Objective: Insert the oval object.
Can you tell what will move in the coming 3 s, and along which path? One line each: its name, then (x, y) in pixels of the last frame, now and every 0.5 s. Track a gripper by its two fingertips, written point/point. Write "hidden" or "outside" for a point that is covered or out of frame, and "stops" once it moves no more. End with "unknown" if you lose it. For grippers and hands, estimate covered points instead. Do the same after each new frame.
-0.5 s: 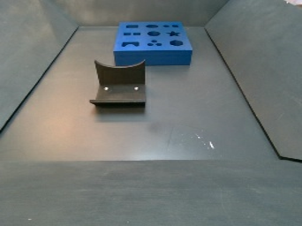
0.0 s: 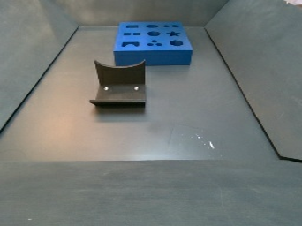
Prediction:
light blue oval peg: hidden hidden (159, 6) (160, 8) (158, 10) (153, 14) (151, 18)
robot gripper: outside outside (163, 3)/(155, 1) (163, 5)/(157, 3) (159, 7)/(158, 5) (153, 12)/(154, 9) (151, 16)/(152, 13)

